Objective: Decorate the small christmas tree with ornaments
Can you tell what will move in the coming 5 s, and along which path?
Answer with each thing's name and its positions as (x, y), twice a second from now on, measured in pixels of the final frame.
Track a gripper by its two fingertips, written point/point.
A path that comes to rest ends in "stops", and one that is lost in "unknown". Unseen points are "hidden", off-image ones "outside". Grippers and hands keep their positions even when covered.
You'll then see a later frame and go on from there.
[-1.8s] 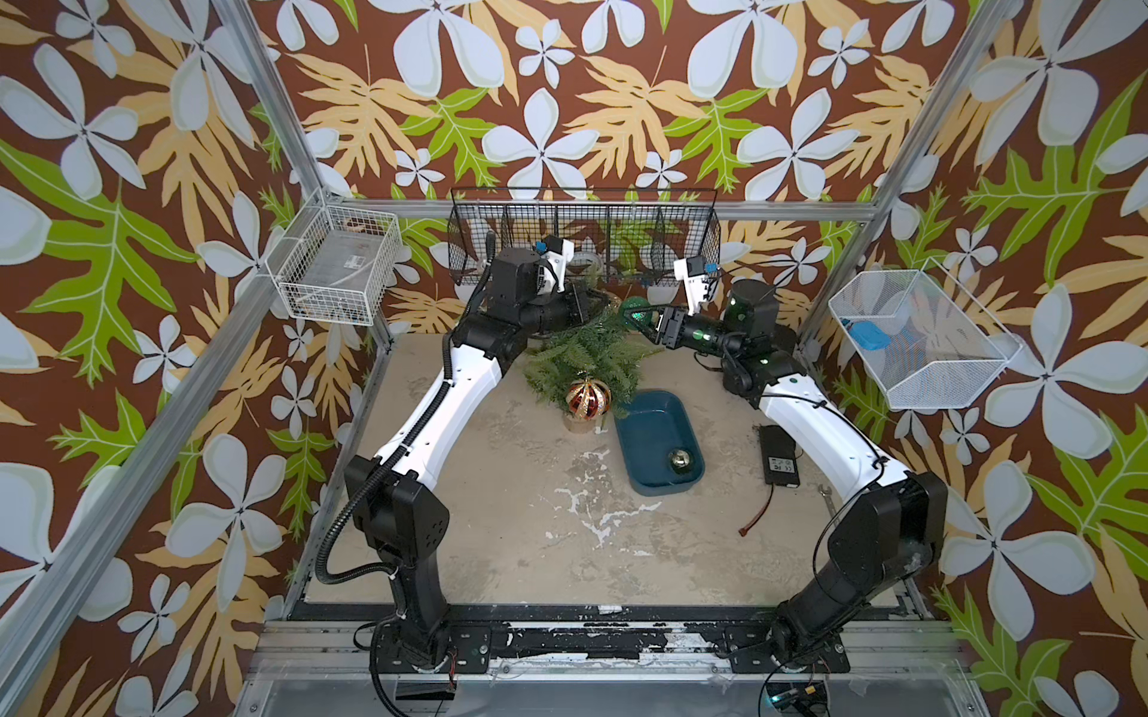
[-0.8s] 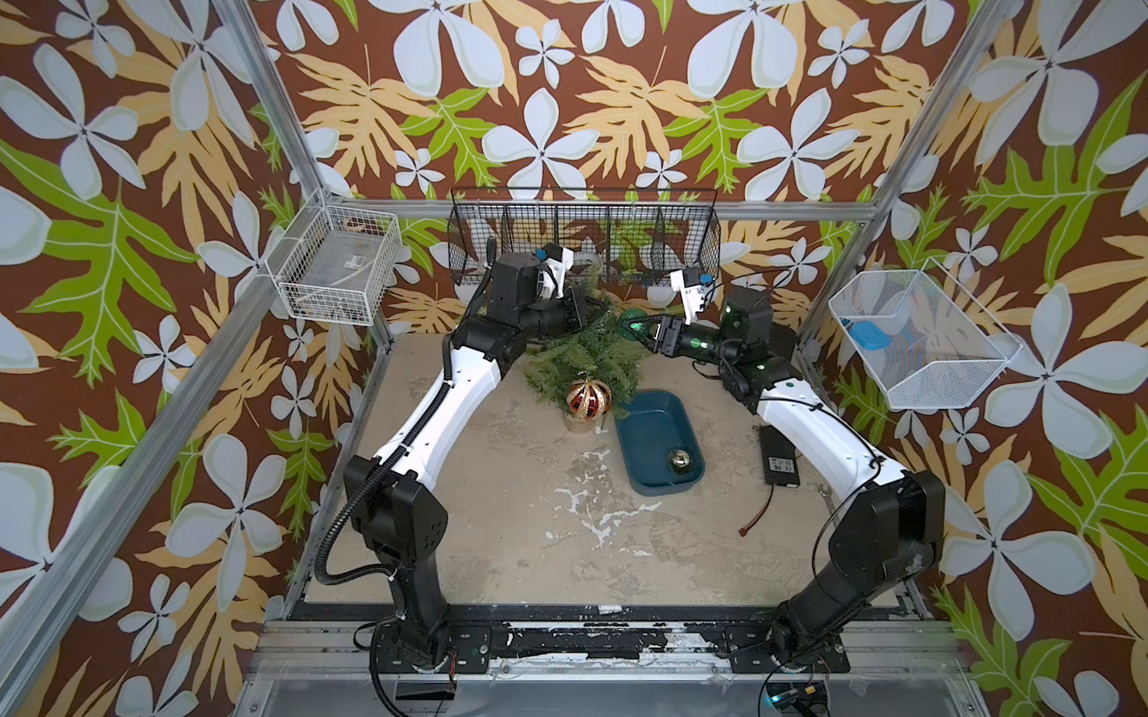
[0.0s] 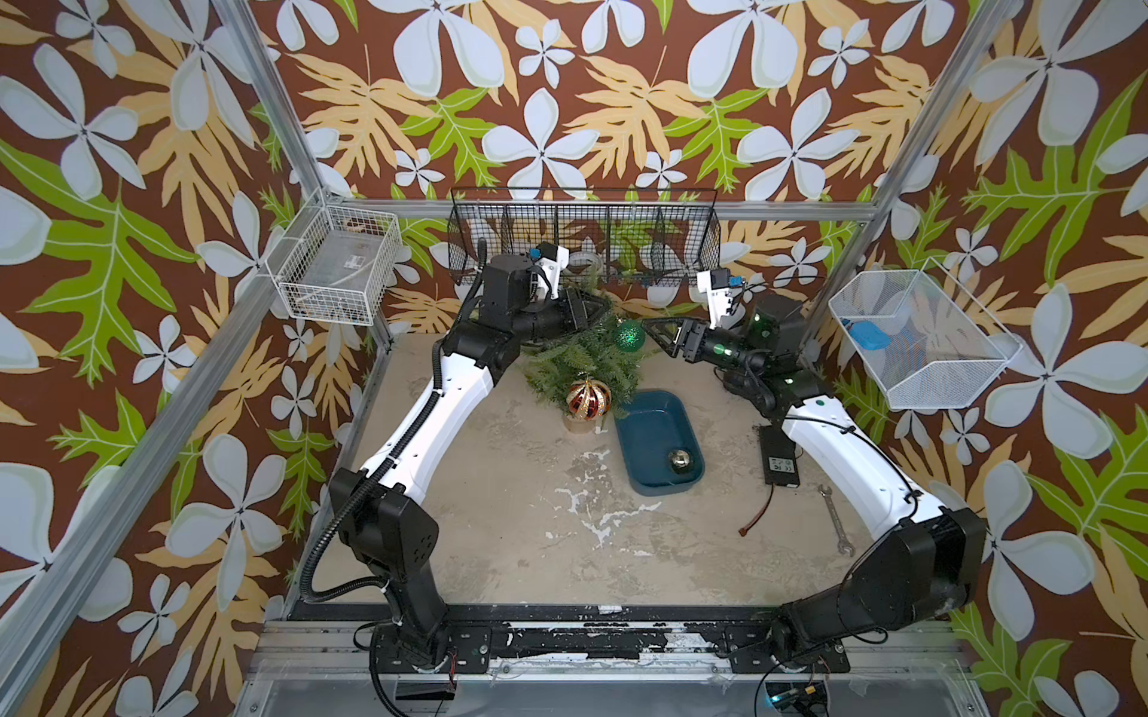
robot's left gripper: (600, 308)/(610, 305) (585, 312)/(604, 307) (531, 354)/(556, 352) (515, 451)/(536, 449) (518, 477)/(538, 473) (520, 482)/(539, 477) (521, 483)/(539, 477) (524, 483)/(541, 477) (523, 483)/(540, 477) (523, 482)/(540, 477) (529, 466)/(544, 462)
robot's right gripper: (643, 323)/(657, 323) (665, 329)/(686, 330) (691, 391)/(720, 396) (671, 456)/(702, 457) (668, 460)/(699, 461) (663, 460)/(694, 460) (659, 460)/(687, 460) (655, 458)/(684, 458) (655, 458)/(682, 458) (655, 446)/(679, 446) (660, 429)/(679, 428)

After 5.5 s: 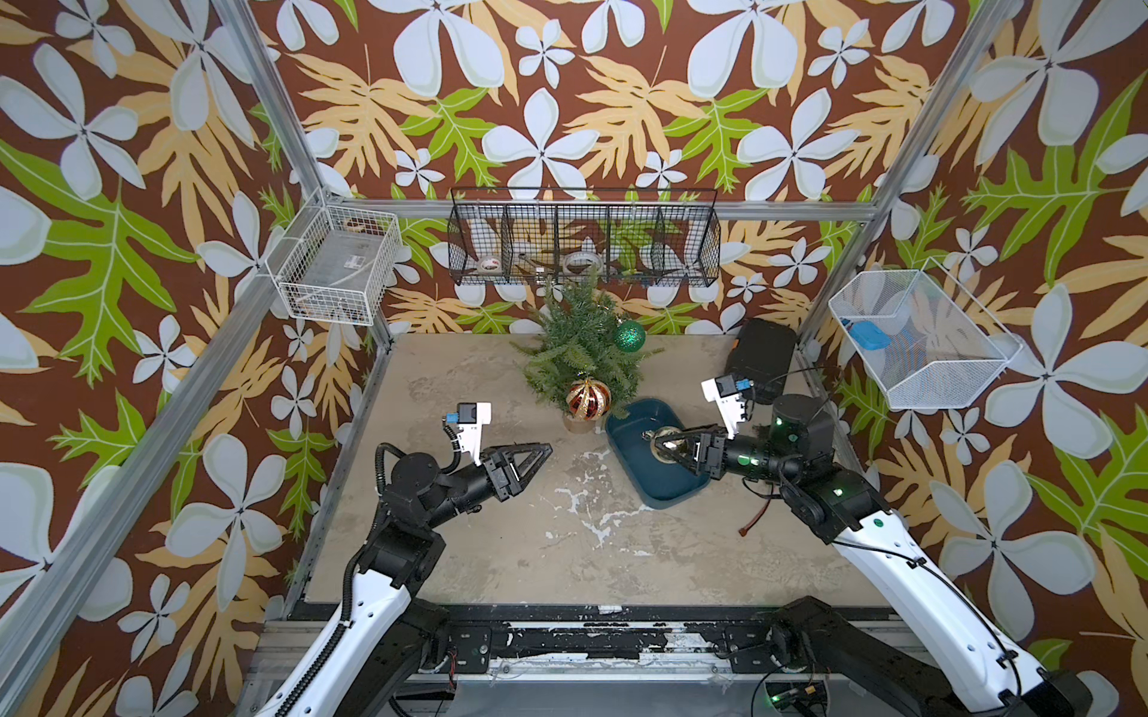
small gold ball ornament: (665, 445) (654, 442) (648, 441) (648, 441) (648, 441) (648, 441) (649, 440) (650, 438) (636, 435) (614, 419) (584, 395)
robot's left gripper: (541, 447)/(550, 448) (578, 439)/(583, 444) (598, 432)/(609, 439) (611, 431)/(624, 439) (619, 436)/(620, 436) (615, 433)/(615, 433) (610, 433)/(610, 433) (611, 436)/(612, 437) (599, 430)/(599, 431) (573, 421)/(574, 422) (540, 398)/(540, 398)
robot's right gripper: (657, 441)/(668, 436) (647, 438)/(651, 431) (640, 439)/(643, 431) (639, 440)/(642, 432) (639, 441)/(642, 433) (639, 441)/(642, 433) (644, 436)/(647, 428) (643, 437)/(646, 429) (634, 431)/(637, 423) (605, 422)/(609, 414) (573, 392)/(580, 384)

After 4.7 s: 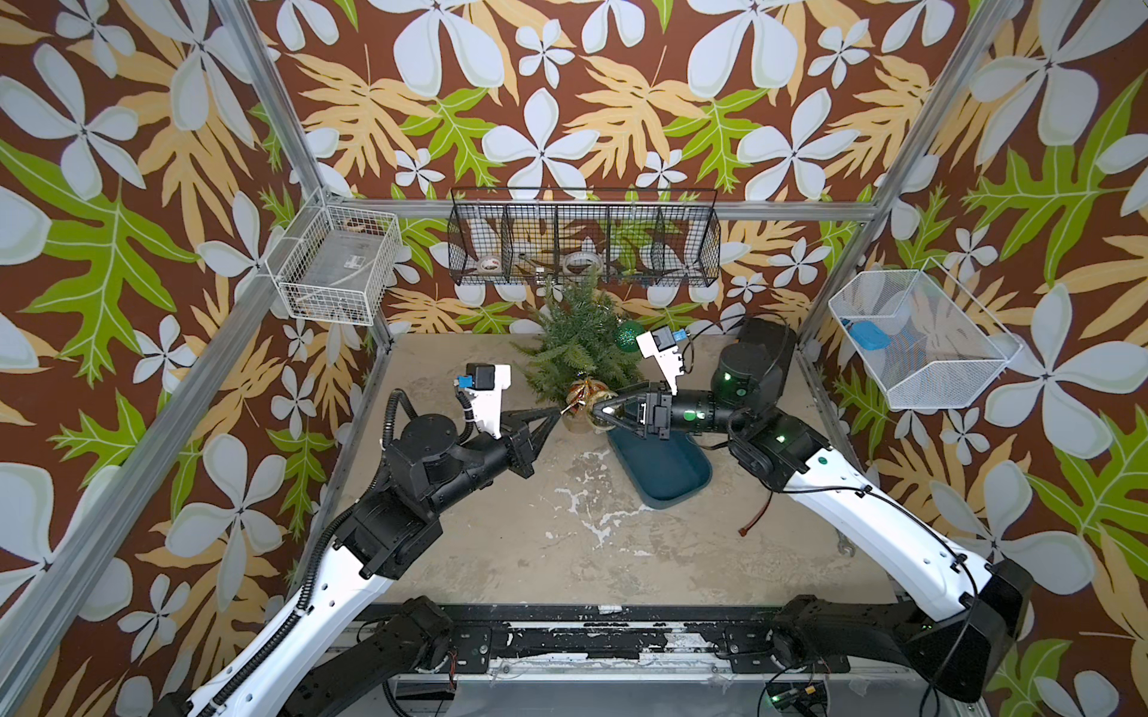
small gold ball ornament: (605, 410) (570, 385) (552, 374) (548, 363) (551, 353) (549, 352) (540, 345) (542, 350) stops
robot's left gripper: (559, 413)/(560, 413) (525, 391)/(526, 391) (513, 381)/(514, 381) (510, 378)/(511, 378) (513, 371)/(513, 371) (512, 368)/(512, 368) (508, 361)/(508, 361) (510, 362)/(510, 362) (514, 368)/(514, 368) stops
robot's right gripper: (594, 409)/(599, 401) (561, 383)/(569, 376) (539, 372)/(552, 366) (536, 361)/(551, 356) (536, 356)/(553, 349) (532, 348)/(550, 340) (525, 344)/(545, 336) (525, 351)/(546, 343) (529, 355)/(549, 346) stops

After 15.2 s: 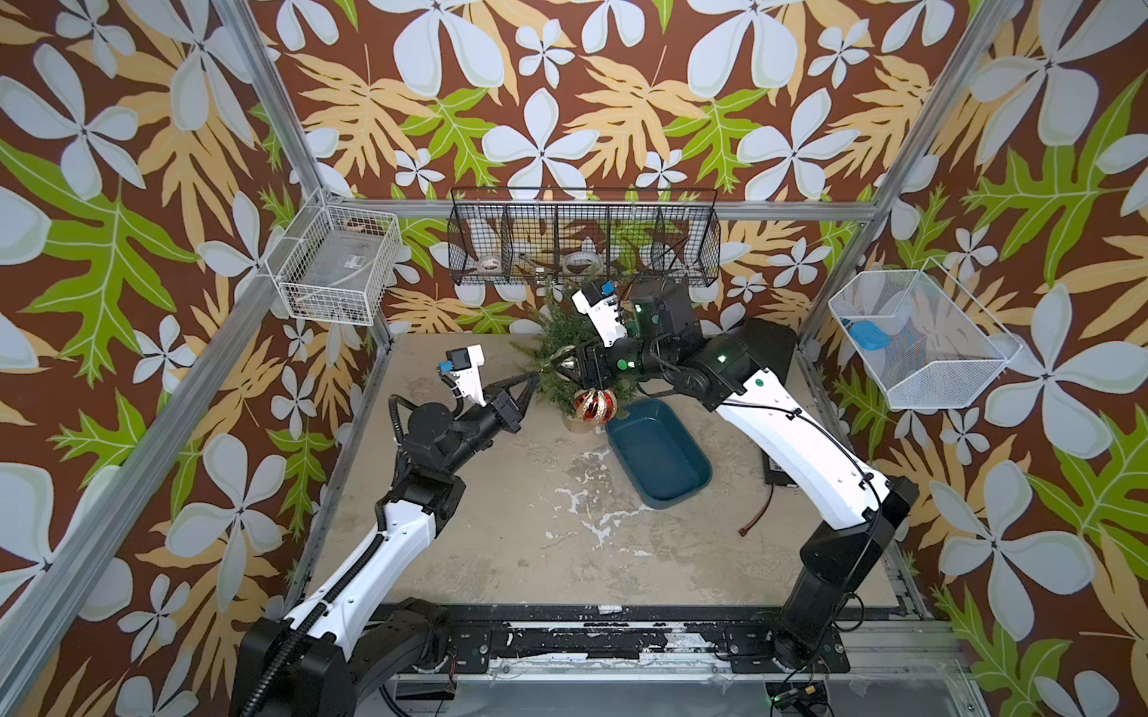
small gold ball ornament: (569, 364) (570, 362) (572, 362) (572, 362) (572, 364) (572, 367) (569, 379) (557, 393) (548, 397) (551, 405) (553, 413)
robot's left gripper: (536, 374)/(537, 374) (543, 372)/(544, 372) (543, 366)/(544, 366) (533, 370)/(543, 370) (539, 367)/(551, 368) (550, 366)/(550, 366) (549, 363)/(550, 363) (545, 365)/(548, 366) (537, 373)/(547, 373) (531, 376)/(543, 376) (498, 392)/(532, 389)
robot's right gripper: (553, 365)/(574, 354) (557, 362)/(579, 351) (559, 362)/(582, 350) (559, 362)/(582, 350) (559, 362)/(581, 351) (560, 363)/(582, 351) (556, 365)/(582, 350) (568, 370)/(593, 356) (578, 377)/(604, 363) (587, 375)/(613, 360) (654, 379)/(693, 367)

